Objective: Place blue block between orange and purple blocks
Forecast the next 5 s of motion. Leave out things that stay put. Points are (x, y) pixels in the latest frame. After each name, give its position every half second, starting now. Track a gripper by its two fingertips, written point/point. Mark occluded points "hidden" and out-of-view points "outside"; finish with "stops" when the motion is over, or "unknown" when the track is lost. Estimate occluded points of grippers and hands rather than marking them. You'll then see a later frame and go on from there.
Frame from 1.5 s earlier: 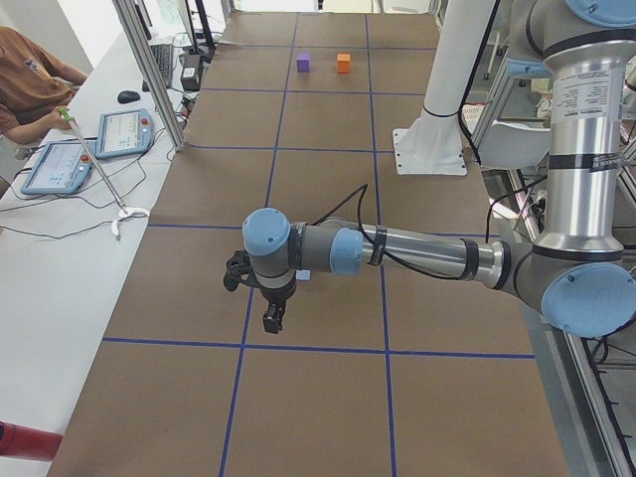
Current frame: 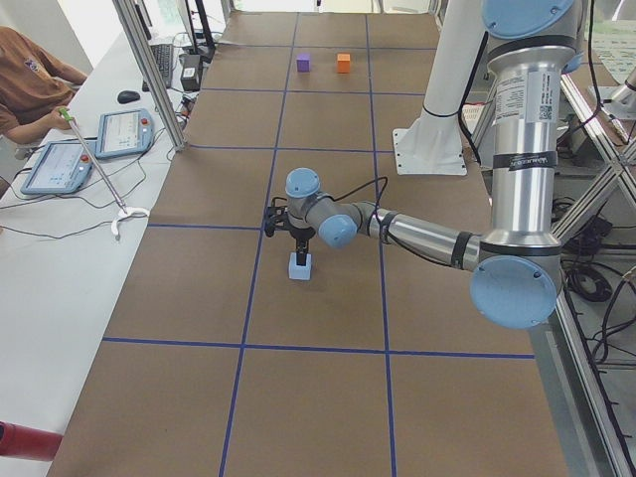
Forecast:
light blue block: (300, 266) (300, 266) (300, 266) (299, 259) (298, 250) (293, 203) (287, 148) (287, 128) (293, 134) (298, 141) (299, 145)
robot's left gripper: (301, 264)/(303, 240) (303, 272)/(306, 249) (300, 275)/(303, 251) (298, 275)/(300, 254) (297, 261)/(299, 247) (283, 209)/(284, 196) (277, 145)/(276, 134) (288, 130)/(287, 121) (294, 140)/(295, 131) (296, 146)/(297, 138) (298, 149)/(299, 141)

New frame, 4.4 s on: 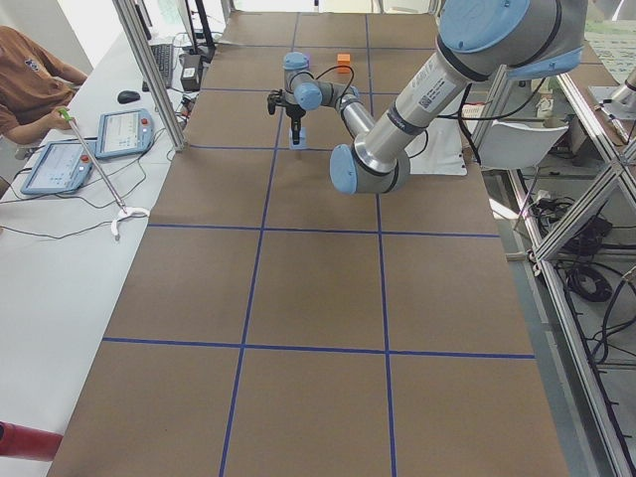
robot's left gripper: (296, 145)/(296, 136) (298, 149)/(298, 141) (298, 149)/(299, 136) (288, 140)/(289, 124) (275, 143)/(279, 127) (273, 178)/(280, 160) (268, 198)/(278, 179) (262, 226)/(275, 206) (261, 239)/(275, 217) stops
robot's right gripper: (315, 7)/(314, 1) (315, 7)/(314, 1) (314, 7)/(313, 1) (305, 1)/outside outside (284, 25)/(284, 16) (290, 61)/(291, 50) (287, 97)/(289, 85) (286, 125)/(288, 111) (295, 141)/(296, 127) (297, 147)/(298, 133)

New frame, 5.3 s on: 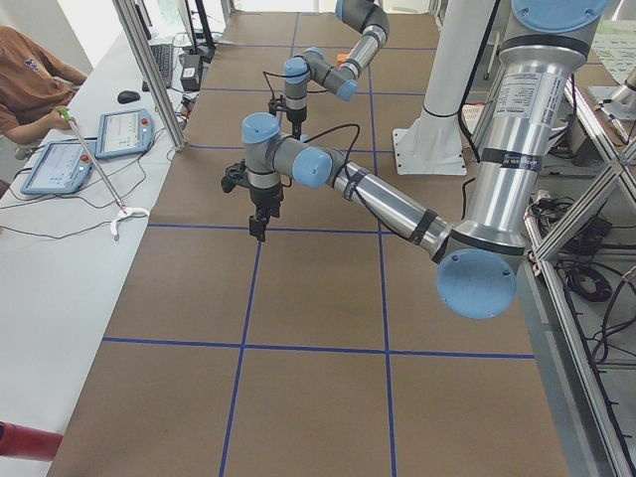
light blue block: (299, 145) (299, 145) (299, 143) (296, 121) (293, 95) (298, 68) (308, 55) (317, 49) (321, 50) (320, 54) (320, 57)
robot's right gripper: (297, 150)/(297, 135) (297, 153)/(297, 138) (296, 152)/(296, 140) (291, 139)/(292, 130) (291, 100)/(292, 92) (294, 67)/(295, 59) (305, 56)/(305, 49) (316, 53)/(316, 47) (318, 56)/(319, 50) (317, 59)/(318, 53) (317, 61)/(318, 55)

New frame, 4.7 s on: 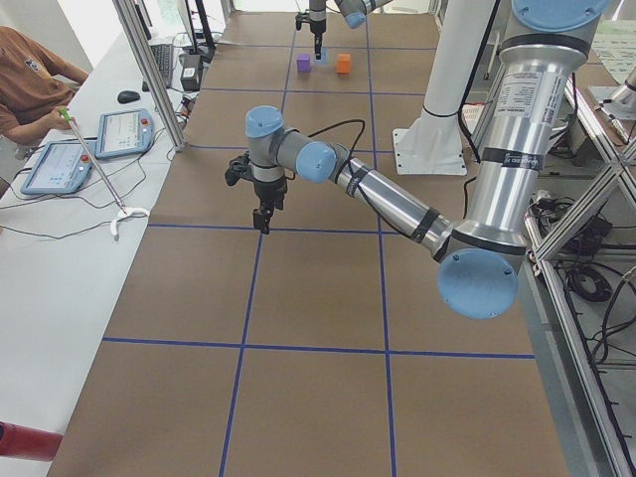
robot's left gripper: (266, 233)/(279, 211) (265, 233)/(279, 211) (265, 234)/(279, 212) (265, 235)/(279, 213) (265, 235)/(279, 212) (265, 234)/(279, 212) (264, 235)/(278, 213) (259, 262)/(275, 237) (268, 292)/(283, 264) (277, 319)/(289, 288) (280, 335)/(292, 302)
robot's right gripper: (317, 60)/(318, 54) (317, 62)/(317, 56) (318, 66)/(319, 59) (320, 67)/(320, 60) (320, 67)/(320, 59) (318, 66)/(319, 55) (314, 44)/(314, 35) (318, 21)/(317, 14) (324, 13)/(323, 6) (324, 9)/(324, 2) (324, 8)/(326, 1)

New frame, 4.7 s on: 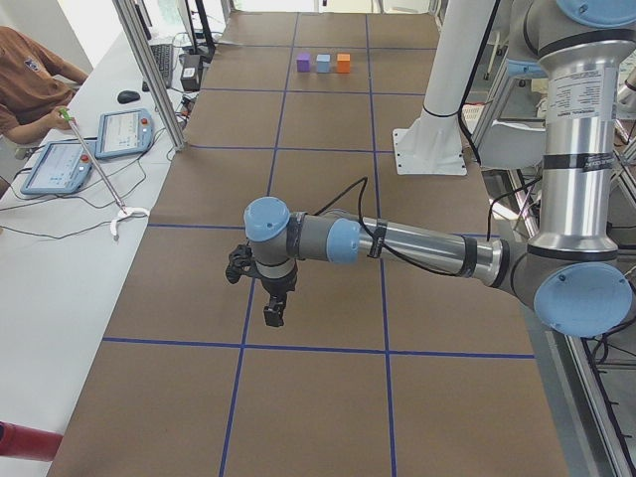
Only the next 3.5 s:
robot's left gripper: (279, 324)/(290, 292) (282, 345)/(295, 312) (285, 355)/(297, 321) stops

